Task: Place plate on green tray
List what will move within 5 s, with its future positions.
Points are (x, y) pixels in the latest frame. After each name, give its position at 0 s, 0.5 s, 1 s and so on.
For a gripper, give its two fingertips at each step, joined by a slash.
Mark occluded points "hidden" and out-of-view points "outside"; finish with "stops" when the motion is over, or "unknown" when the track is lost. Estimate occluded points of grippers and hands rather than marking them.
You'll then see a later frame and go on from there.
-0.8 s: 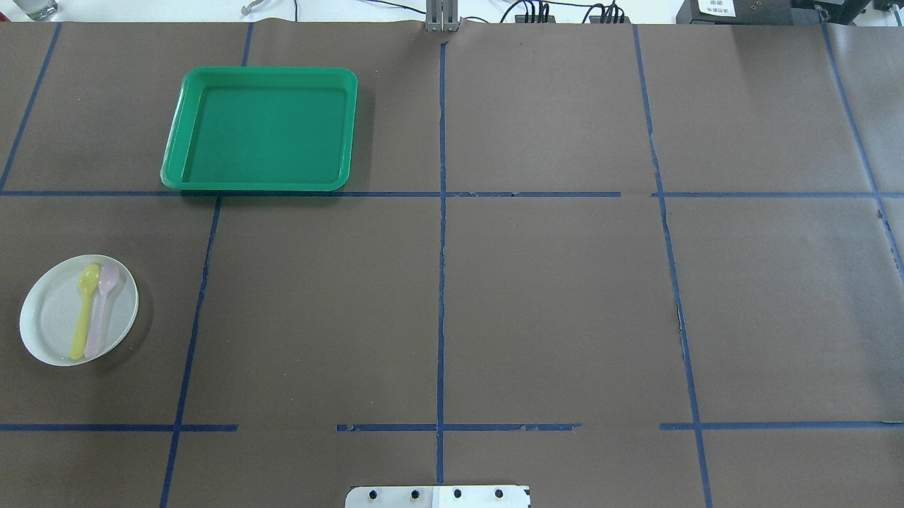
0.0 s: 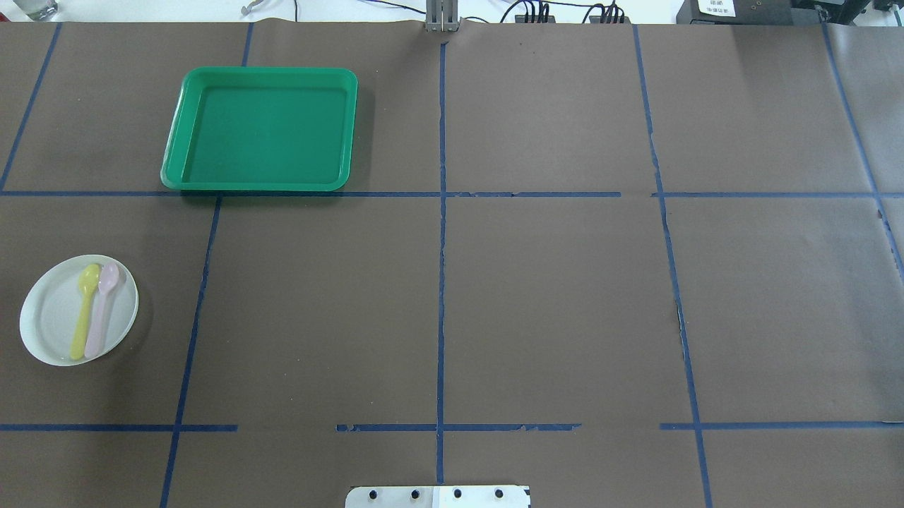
white plate: (79, 310) (79, 310) (79, 310) (79, 310) (79, 310) (79, 310) (97, 313) (139, 244) (254, 137) (282, 128) (274, 126)
yellow spoon: (85, 309) (85, 309) (85, 309) (85, 309) (85, 309) (85, 309) (101, 312) (147, 246) (255, 138) (280, 128) (272, 126)
pink spoon: (102, 308) (102, 308) (102, 308) (102, 308) (102, 308) (102, 308) (120, 311) (164, 241) (270, 129) (293, 120) (285, 118)
black gripper: outside outside outside (12, 273)/(9, 281) (28, 295)/(25, 301) (44, 317)/(41, 321) (50, 310)/(47, 314) (90, 254)/(87, 258) (216, 166)/(214, 169) (252, 159)/(249, 163) (243, 157)/(240, 161)

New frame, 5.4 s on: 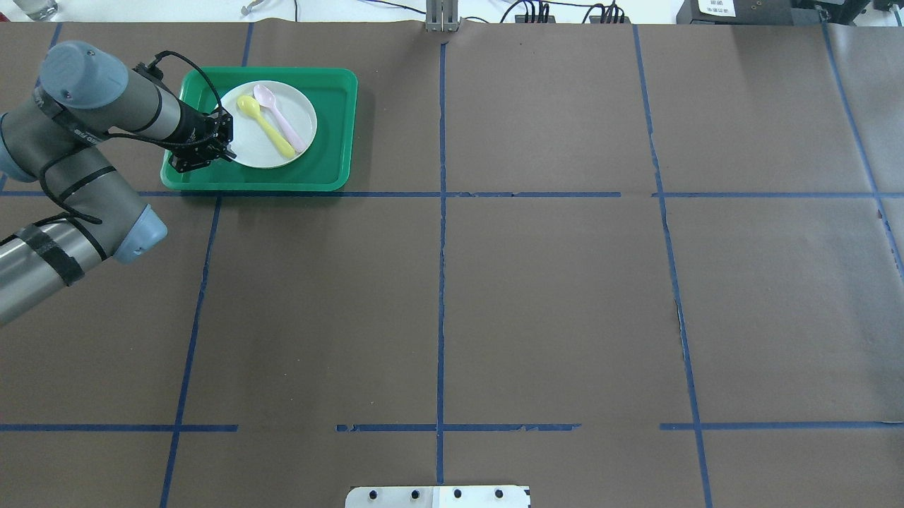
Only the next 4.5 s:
black gripper: (234, 155)/(232, 159) (201, 161)/(199, 166) (168, 168)/(166, 173) (97, 178)/(96, 184) outside outside outside outside outside outside

